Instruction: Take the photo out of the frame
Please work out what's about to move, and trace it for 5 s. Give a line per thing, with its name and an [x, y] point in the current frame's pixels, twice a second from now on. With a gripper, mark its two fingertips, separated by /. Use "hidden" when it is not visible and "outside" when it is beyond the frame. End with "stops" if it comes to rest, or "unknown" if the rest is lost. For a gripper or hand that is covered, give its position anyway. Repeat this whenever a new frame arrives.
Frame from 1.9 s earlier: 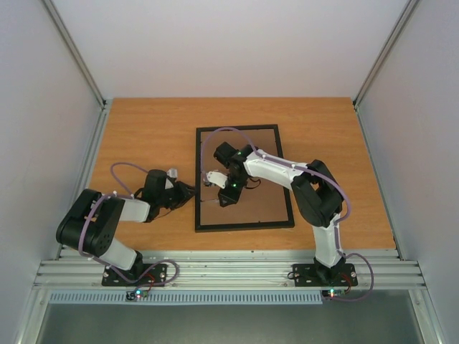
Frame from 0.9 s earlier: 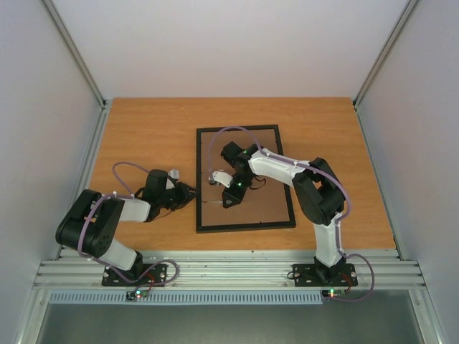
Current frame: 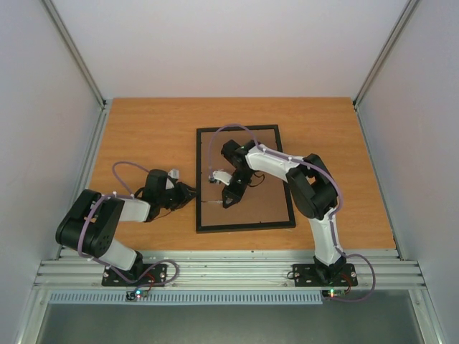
small clear-handled screwdriver: [219, 202] [218, 200] [215, 196] [212, 193] [207, 189] [201, 184] [209, 186] [220, 184] [211, 186] [208, 187] [205, 186]
robot's left gripper: [197, 195]/[199, 193] [196, 193]/[199, 191] [196, 192]/[198, 190] [195, 192]/[197, 190] [194, 191]/[196, 189] [202, 197]/[204, 196] [191, 206]/[197, 201] [187, 198]/[195, 188] [195, 187]/[199, 176] [195, 175]/[195, 174] [190, 173]/[190, 172]
robot's right gripper: [223, 205]/[223, 203] [221, 203]/[221, 201] [217, 200]/[217, 198] [214, 199]/[214, 196] [208, 194]/[208, 192] [193, 185]/[194, 183] [206, 178]/[207, 175] [211, 179]/[212, 176] [201, 187]/[202, 184] stops

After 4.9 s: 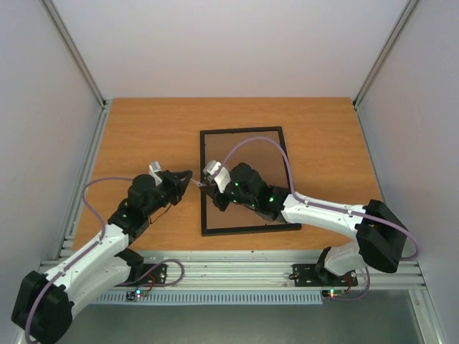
small clear-handled screwdriver: [205, 186] [205, 187] [208, 179] [210, 179] [210, 183] [209, 187] [208, 190] [210, 188] [218, 191] [227, 197] [228, 201]
robot's left gripper: [192, 173]/[192, 173] [187, 182]/[191, 175] [190, 179]/[194, 172] [195, 172]/[197, 168] [196, 172]/[196, 171] [195, 179]/[195, 178] [194, 179]/[194, 178] [193, 179]/[194, 178] [184, 192]/[188, 186] [192, 201]/[197, 196] [201, 201]/[204, 198]
robot's right gripper: [200, 188]/[201, 185] [202, 191]/[203, 188] [206, 180]/[207, 178] [205, 181]/[206, 179] [207, 187]/[209, 180] [206, 197]/[207, 188] [207, 195]/[207, 187] [206, 190]/[206, 188] [225, 196]/[225, 193] [232, 199]/[232, 196] [233, 203]/[232, 200]

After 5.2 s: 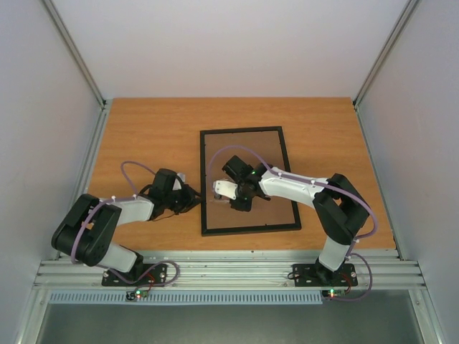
small clear-handled screwdriver: [228, 202] [225, 204] [224, 204] [223, 204] [213, 205] [203, 208] [207, 208] [213, 205] [211, 200] stops
robot's left gripper: [201, 201]/[205, 198] [202, 200]/[205, 198] [203, 200]/[205, 198] [205, 200]/[207, 198] [205, 199]/[207, 197] [207, 199]/[209, 197] [200, 200]/[203, 198] [192, 198]/[200, 190] [198, 186]/[204, 175] [204, 184]/[207, 175] [205, 178]/[205, 176]
robot's right gripper: [232, 203]/[232, 201] [230, 205]/[230, 203] [230, 204]/[229, 202] [228, 202]/[227, 200] [216, 200]/[215, 198] [198, 202]/[197, 199] [201, 204]/[200, 202] [208, 195]/[207, 192] [203, 188]/[204, 185] stops

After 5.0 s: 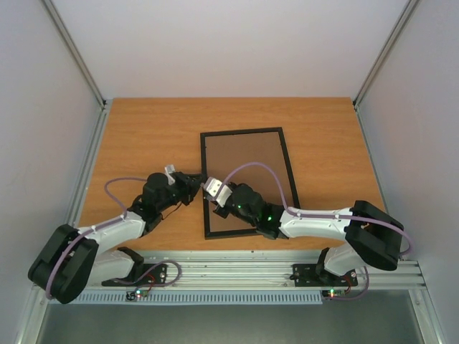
small clear-handled screwdriver: [212, 199] [208, 194] [205, 192] [203, 191] [211, 188] [218, 185] [226, 181] [231, 180] [232, 179] stops
robot's left gripper: [204, 177]/[205, 176] [197, 173]/[197, 172] [197, 173]/[198, 173] [196, 175]/[197, 175] [197, 174]/[197, 174] [193, 177]/[196, 174] [186, 182]/[192, 177] [194, 176]/[200, 172] [200, 176]/[205, 172] stops
robot's right gripper: [204, 189]/[205, 186] [206, 196]/[208, 185] [203, 194]/[205, 182] [200, 194]/[202, 183] [199, 198]/[201, 189] [210, 188]/[210, 185] [230, 186]/[230, 184] [235, 182]/[235, 179] [235, 180]/[234, 178] stops

